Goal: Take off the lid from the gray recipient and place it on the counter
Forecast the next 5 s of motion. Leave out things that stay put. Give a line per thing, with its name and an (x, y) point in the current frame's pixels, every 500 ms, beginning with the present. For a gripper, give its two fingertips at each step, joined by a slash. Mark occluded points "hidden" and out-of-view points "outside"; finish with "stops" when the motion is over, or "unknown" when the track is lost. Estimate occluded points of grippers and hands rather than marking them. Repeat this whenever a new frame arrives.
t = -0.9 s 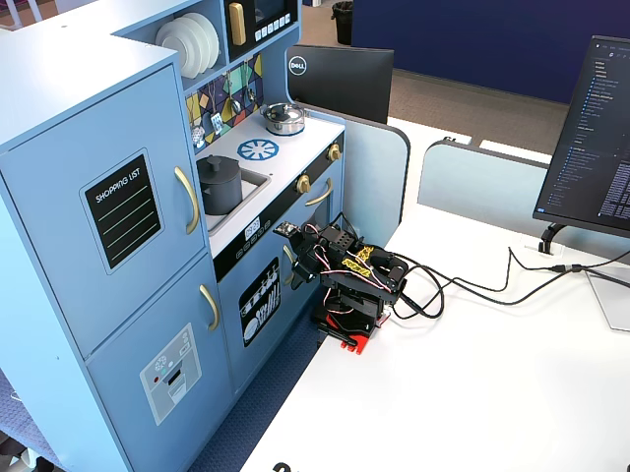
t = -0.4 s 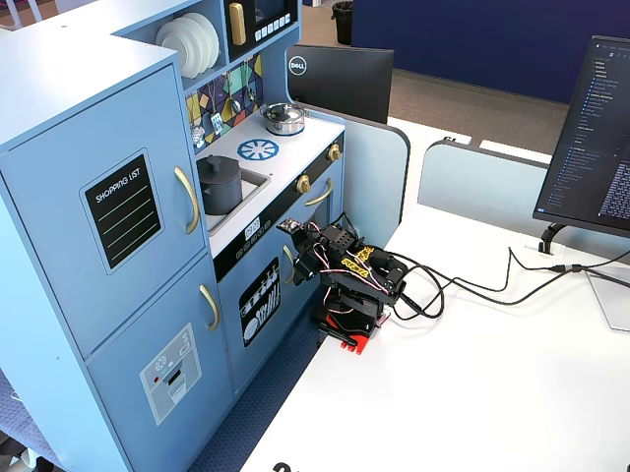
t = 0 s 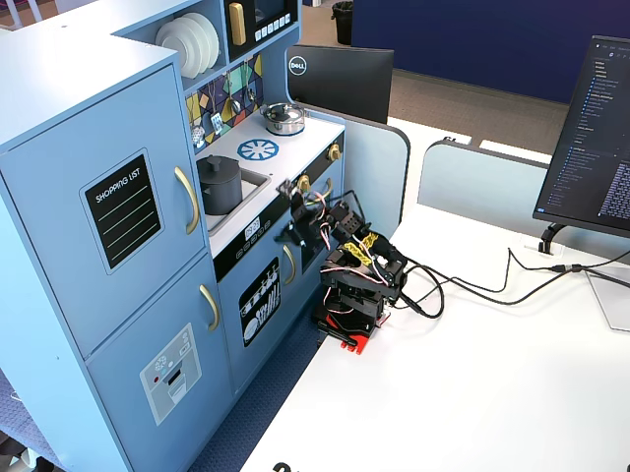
gray pot lid: (218, 168) (218, 168) (218, 168) (218, 168) (218, 168) (217, 168) (215, 161) (239, 148) (277, 138) (280, 148) (279, 156)
black robot gripper: (275, 240)/(277, 236) (243, 181)/(253, 173) (227, 177)/(243, 164) (217, 174)/(234, 161) (210, 172)/(224, 160) (203, 169)/(210, 160) (205, 160)/(210, 153) (230, 145)/(235, 140) (270, 133)/(276, 131) (275, 143)/(281, 141) (273, 152)/(279, 150)

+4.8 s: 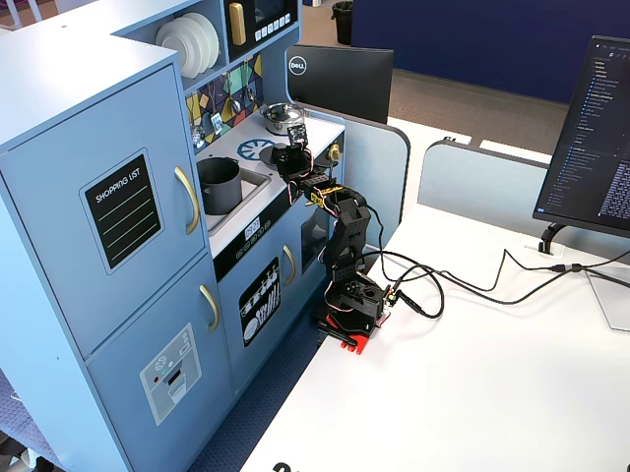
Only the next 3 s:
black robot gripper: (274, 150)/(280, 148) (272, 155)/(279, 153) (271, 163)/(279, 159) (270, 171)/(279, 167) (269, 180)/(279, 174) (289, 277)/(289, 272) (294, 288)/(293, 284)

